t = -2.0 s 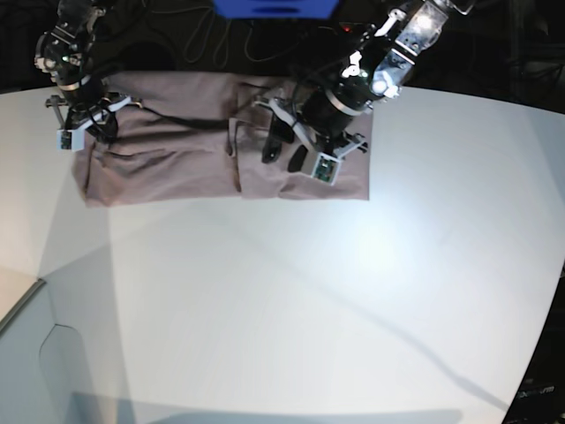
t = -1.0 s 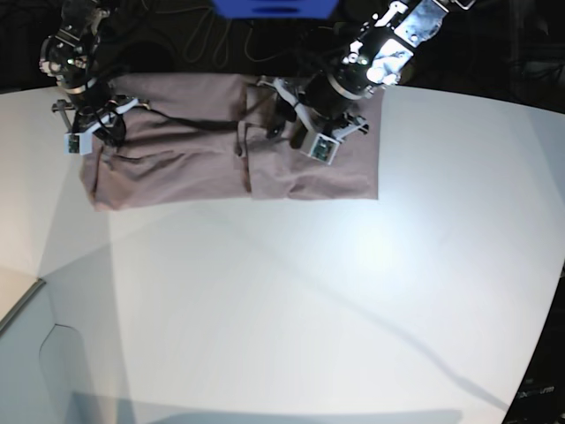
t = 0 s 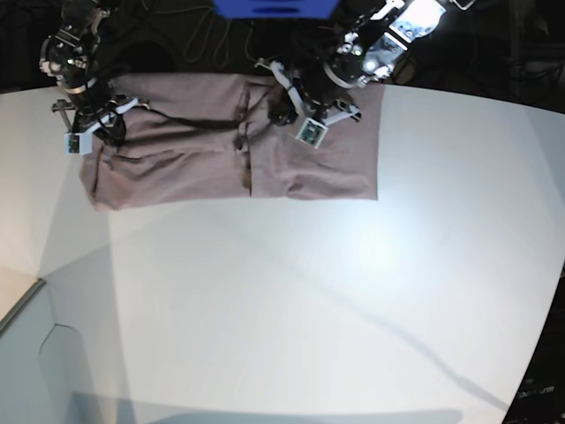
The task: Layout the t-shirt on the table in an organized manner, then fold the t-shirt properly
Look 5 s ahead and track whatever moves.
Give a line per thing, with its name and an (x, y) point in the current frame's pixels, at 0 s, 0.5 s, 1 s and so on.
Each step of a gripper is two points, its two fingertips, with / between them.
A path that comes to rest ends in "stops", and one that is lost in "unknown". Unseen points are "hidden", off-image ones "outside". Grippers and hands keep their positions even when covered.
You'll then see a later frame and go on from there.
robot's left gripper: (278, 119)/(278, 119) (270, 113)/(270, 113) (264, 132)/(244, 120) (304, 149)/(283, 138) (259, 111)/(243, 95) (251, 144)/(232, 128) (366, 194)/(344, 188) (390, 199)/(367, 195) (390, 193)/(368, 190) (393, 184)/(371, 181) (393, 177)/(372, 173)
robot's right gripper: (120, 141)/(119, 141) (120, 140)/(119, 140) (120, 140)/(119, 140) (120, 140)/(119, 140) (120, 143)/(119, 143) (121, 143)/(117, 143) (113, 157)/(93, 157) (98, 154)/(79, 151) stops

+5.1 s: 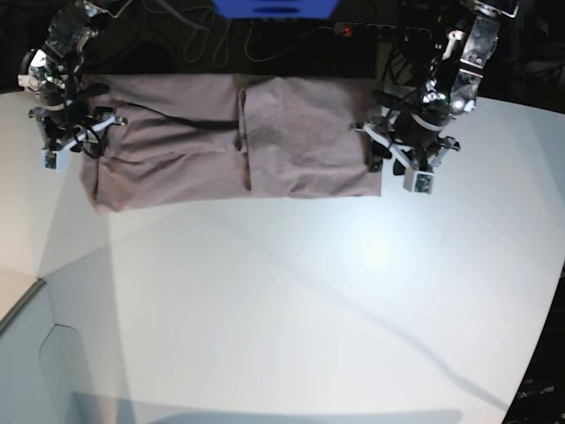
robot's left gripper: (394, 172)/(373, 168) (379, 170)/(378, 169) (379, 168)/(378, 168) (369, 163)/(368, 163) (377, 164)/(349, 160) (400, 142)/(371, 144) (388, 161)/(364, 165) (381, 178)/(369, 180) (394, 176)/(361, 179) (401, 166)/(366, 169) (405, 162)/(371, 166)

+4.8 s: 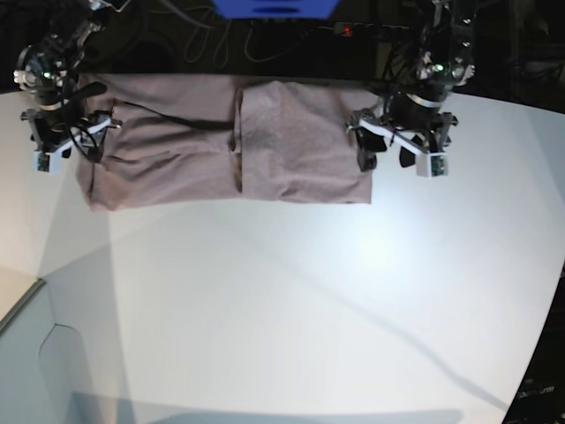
robot's left gripper: (401, 163)/(366, 166) (419, 161)/(385, 166) (419, 159)/(385, 164) (419, 155)/(385, 160) (419, 155)/(385, 160) (419, 156)/(385, 161) (419, 158)/(385, 163) (420, 164)/(386, 169) (420, 165)/(386, 171) (420, 166)/(386, 171) (407, 167)/(400, 169)
robot's right gripper: (98, 157)/(72, 153) (101, 160)/(75, 156) (113, 151)/(87, 146) (114, 149)/(89, 144) (116, 150)/(92, 145) (127, 153)/(121, 153) (126, 154)/(122, 153) (119, 159)/(115, 159) (119, 159)/(115, 159) (119, 160)/(115, 160) (114, 171)/(110, 171)

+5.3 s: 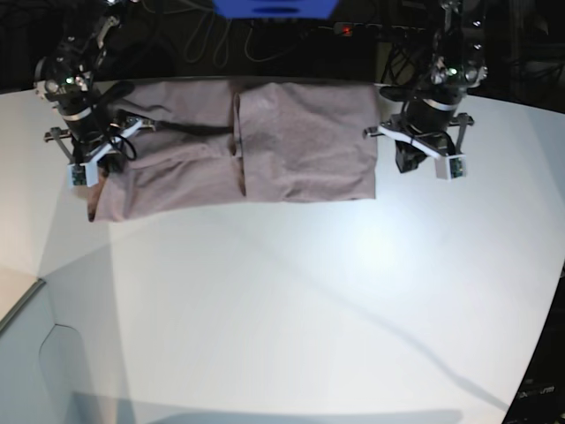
mauve t-shirt: (232, 145) (240, 145) (252, 146) (264, 147) (271, 148) (285, 149) (304, 148) (313, 145) stops
robot's left gripper: (403, 168)/(403, 168) (403, 167)/(403, 167) (404, 167)/(404, 167) (415, 168)/(415, 168) (430, 151)/(430, 151) (412, 142)/(412, 142) (404, 148)/(404, 148) (404, 147)/(404, 147) (405, 147)/(405, 147) (406, 146)/(406, 146) (446, 145)/(446, 145)
robot's right gripper: (120, 169)/(117, 169) (158, 179)/(154, 180) (202, 181)/(198, 183) (249, 178)/(245, 181) (257, 176)/(253, 179) (282, 172)/(278, 175) (340, 159)/(337, 163) (369, 146)/(366, 150) (366, 145)/(363, 149) (372, 140)/(348, 173) (295, 179)/(266, 203)

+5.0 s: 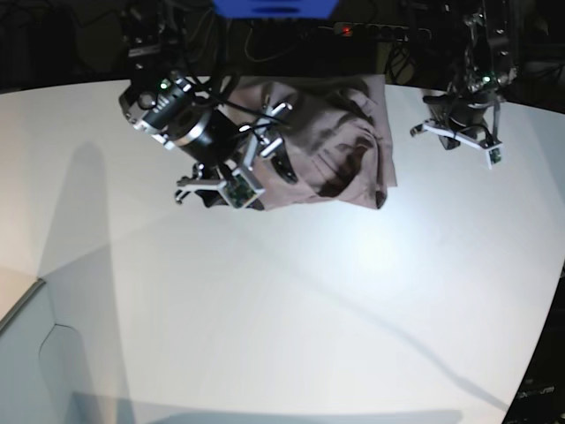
mauve t-shirt: (313, 141) (313, 139) (313, 136) (314, 135) (314, 135) (314, 135) (314, 135) (314, 135) (309, 140) (300, 148) (270, 159)
robot's left gripper: (446, 145)/(446, 145) (449, 154)/(449, 154) (483, 152)/(483, 152) (502, 164)/(502, 164) (498, 161)/(493, 167) (478, 149)/(462, 167) (447, 137)/(428, 155) (409, 128)/(388, 144) (391, 127)/(378, 140) (360, 168)/(356, 170) (322, 221)/(317, 220)
robot's right gripper: (295, 179)/(266, 203) (295, 149)/(292, 152) (370, 81)/(368, 84) (329, 104)/(326, 107) (317, 108)/(314, 111) (301, 114)/(298, 117) (295, 116)/(292, 119) (295, 115)/(293, 118) (295, 116)/(292, 119) (258, 132)/(254, 134) (176, 148)/(172, 149)

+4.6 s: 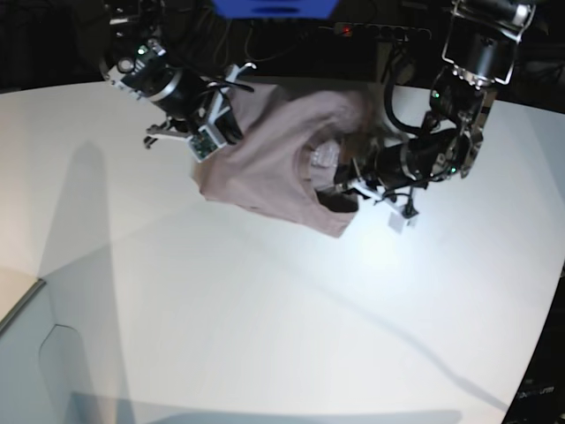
mauve t-shirt: (287, 153) (265, 160) (244, 168) stops
robot's left gripper: (348, 178)/(344, 180) (316, 228)/(311, 226) (248, 230)/(246, 225) (235, 233)/(233, 228) (235, 233)/(233, 228) (235, 233)/(233, 228) (240, 249)/(230, 224) (233, 276)/(222, 243) (389, 326)/(359, 306) (467, 195)/(466, 195) (435, 92)/(435, 92)
robot's right gripper: (241, 136)/(238, 139) (156, 152)/(153, 153) (75, 133)/(72, 133) (61, 136)/(58, 135) (62, 136)/(59, 136) (62, 136)/(59, 136) (62, 136)/(59, 135) (62, 136)/(59, 135) (66, 131)/(62, 131) (82, 119)/(79, 119) (95, 64)/(92, 64)

